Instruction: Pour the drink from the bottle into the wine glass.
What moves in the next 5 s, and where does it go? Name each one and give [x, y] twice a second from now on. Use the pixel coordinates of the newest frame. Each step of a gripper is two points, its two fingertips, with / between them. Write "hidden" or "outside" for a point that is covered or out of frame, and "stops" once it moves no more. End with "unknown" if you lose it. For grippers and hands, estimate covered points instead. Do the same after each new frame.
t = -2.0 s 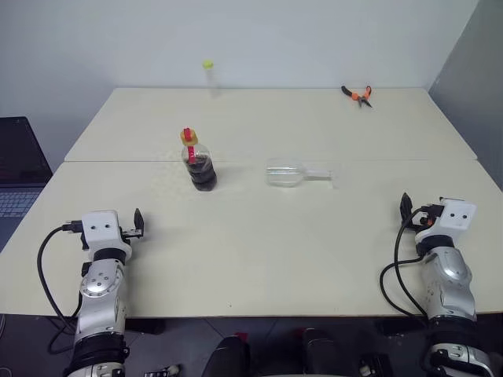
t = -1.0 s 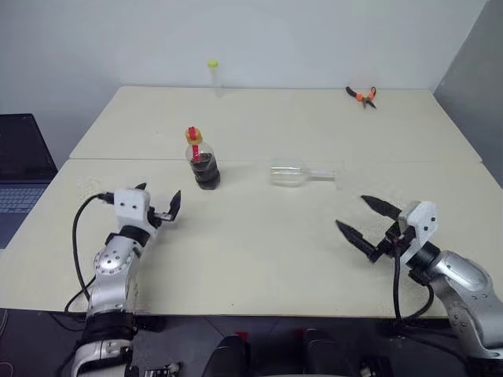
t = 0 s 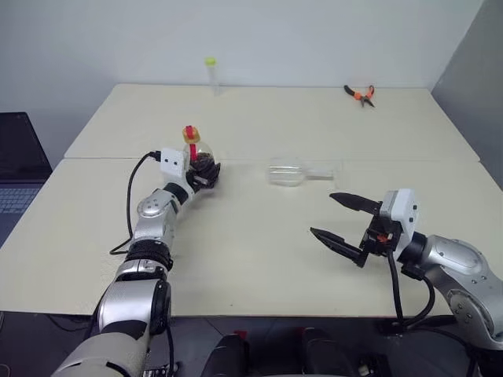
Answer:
plastic bottle of dark drink: [200, 163] [229, 172] [274, 194] [292, 215] [293, 215] [297, 218] [297, 224] [299, 217] [299, 216] [301, 221] [303, 226]
yellow bottle cap with red tape: [191, 135] [223, 145] [274, 167] [300, 190] [303, 190] [306, 193] [308, 197] [309, 191] [310, 191] [314, 196] [317, 201]
left gripper: [191, 156]/[220, 163] [223, 167]/[246, 175] [275, 191]/[289, 203] [296, 214]/[304, 227] [297, 214]/[307, 227] [300, 217]/[310, 230] [302, 223]/[310, 237] [303, 217]/[312, 231] [303, 215]/[313, 227] [305, 219]/[314, 232] [307, 224]/[316, 237]
right gripper: [310, 228]/[329, 195] [310, 229]/[331, 197] [307, 222]/[329, 192] [287, 203]/[312, 174] [288, 193]/[303, 179] [296, 197]/[303, 183] [302, 217]/[304, 192] [301, 215]/[317, 184] [296, 194]/[323, 172] [302, 200]/[319, 181] [308, 207]/[316, 191]

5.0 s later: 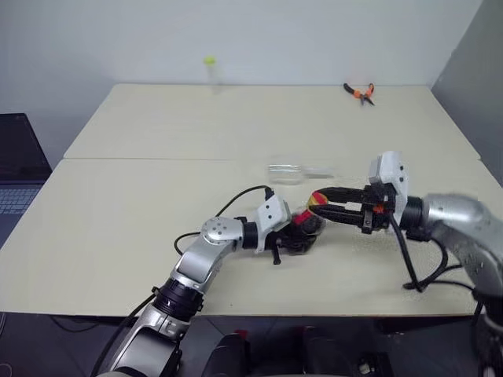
plastic bottle of dark drink: [303, 226] [303, 225] [304, 217] stops
yellow bottle cap with red tape: [317, 201] [319, 199] [320, 191] [319, 190] [319, 190] [320, 189] [320, 188] [320, 188] [321, 188] [343, 170] [375, 214]
left gripper: [307, 224]/[316, 237] [307, 223]/[316, 236] [307, 216]/[316, 229] stops
right gripper: [308, 207]/[316, 191] [310, 202]/[317, 185] [300, 186]/[324, 165] [312, 189]/[341, 166] [316, 198]/[343, 171] [307, 187]/[336, 164] [310, 188]/[335, 169] [311, 189]/[329, 175] [311, 188]/[323, 180] [332, 173]/[346, 163] [365, 215]/[378, 207]

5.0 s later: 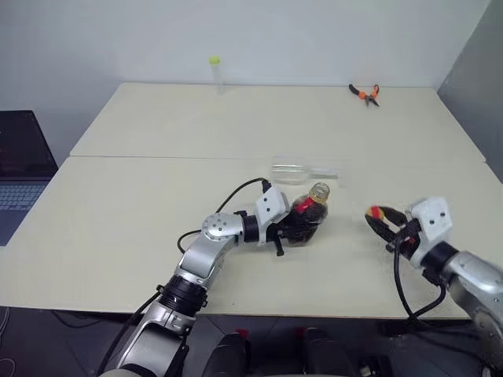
plastic bottle of dark drink: [306, 215] [311, 217] [283, 190] [238, 169] [206, 168] [187, 167] [187, 167] [187, 167] [175, 170] stops
yellow bottle cap with red tape: [375, 214] [389, 238] [388, 237] hidden hidden hidden hidden [390, 238] [380, 233] stops
clear wine glass: [305, 170] [302, 170] [302, 170] [302, 170] [302, 170] [302, 170] [302, 170] [302, 170] [292, 170] stops
left gripper: [308, 214]/[317, 226] [315, 215]/[325, 229] [280, 188]/[296, 199] [232, 168]/[253, 176] [201, 169]/[228, 177] [182, 177]/[213, 185] [187, 201]/[216, 214] [235, 192]/[259, 214] [249, 185]/[273, 206] [242, 186]/[265, 208] [233, 189]/[255, 211]
right gripper: [365, 215]/[378, 207] [380, 237]/[395, 232] [358, 233]/[382, 215] [311, 227]/[334, 197] [289, 226]/[309, 195] [285, 226]/[303, 192] [304, 222]/[325, 191] [314, 188]/[323, 161] [308, 176]/[311, 151] [302, 181]/[307, 167] [294, 190]/[303, 182]

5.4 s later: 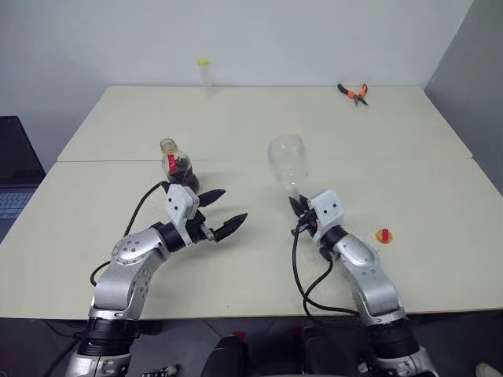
plastic bottle of dark drink: [179, 169] [179, 169] [179, 169] [179, 169] [182, 168] [182, 168] [186, 168] [186, 168] [186, 167] [200, 158] [234, 138]
clear wine glass: [292, 175] [289, 182] [293, 187] [292, 186] [298, 189] [293, 186] [296, 188] stops
left gripper: [226, 191]/[248, 213] [228, 176]/[250, 203] [229, 160]/[249, 190] [234, 157]/[253, 190] [237, 161]/[255, 196] [229, 180]/[245, 213] [197, 210]/[225, 227] [176, 183]/[206, 193] [173, 169]/[198, 176] [191, 158]/[210, 165] [225, 136]/[243, 147]
right gripper: [288, 196]/[300, 195] [276, 204]/[294, 198] [271, 209]/[297, 197] [270, 212]/[297, 197] [272, 214]/[299, 202] [289, 224]/[310, 202] [303, 239]/[321, 205] [298, 237]/[315, 201] [295, 234]/[312, 198] [294, 232]/[313, 194] [296, 224]/[319, 189]

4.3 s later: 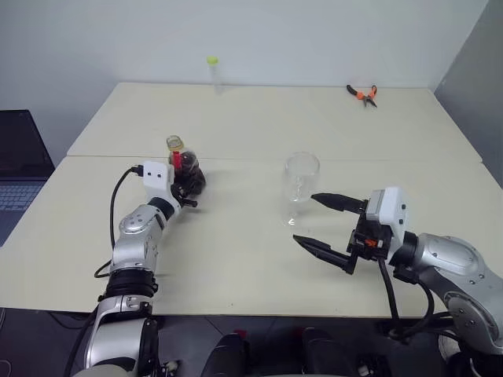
plastic bottle of dark drink: [186, 167] [221, 146] [251, 136] [272, 135] [279, 126] [276, 120] stops
left gripper: [177, 167]/[197, 173] [211, 145]/[230, 154] [243, 130]/[256, 140] [262, 123]/[270, 131] [266, 113]/[277, 121] [263, 105]/[273, 113] [261, 104]/[271, 112] stops
right gripper: [292, 235]/[310, 196] [295, 227]/[317, 191] [298, 214]/[323, 183] [297, 202]/[324, 174] [292, 203]/[320, 176] [291, 205]/[317, 177] [291, 205]/[317, 178] [292, 206]/[317, 179] [292, 208]/[317, 181] [292, 210]/[317, 184] [292, 212]/[317, 185]

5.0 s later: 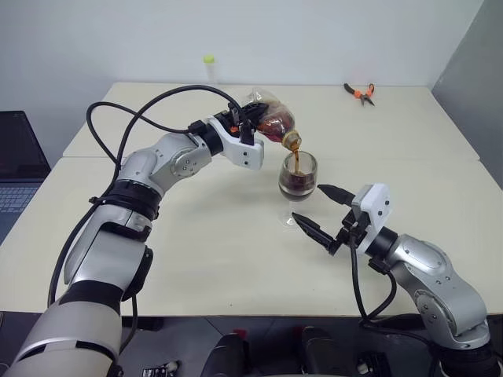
plastic bottle of dark drink: [273, 118] [276, 123] [263, 130] [228, 138] [192, 147] [186, 158] stops
left gripper: [259, 103]/[270, 109] [263, 109]/[273, 115] [251, 118]/[264, 124] [216, 132]/[233, 138] [181, 146]/[202, 153] [176, 156]/[197, 161] [173, 158]/[203, 164] [166, 160]/[200, 169] [156, 169]/[193, 177] [151, 188]/[188, 193] [153, 200]/[190, 203]
right gripper: [292, 212]/[317, 185] [292, 212]/[317, 185] [291, 212]/[315, 183] [289, 212]/[311, 178] [286, 213]/[307, 172] [278, 213]/[297, 168] [276, 214]/[295, 171] [295, 205]/[319, 167] [324, 201]/[352, 174] [351, 201]/[381, 190] [358, 195]/[390, 189]

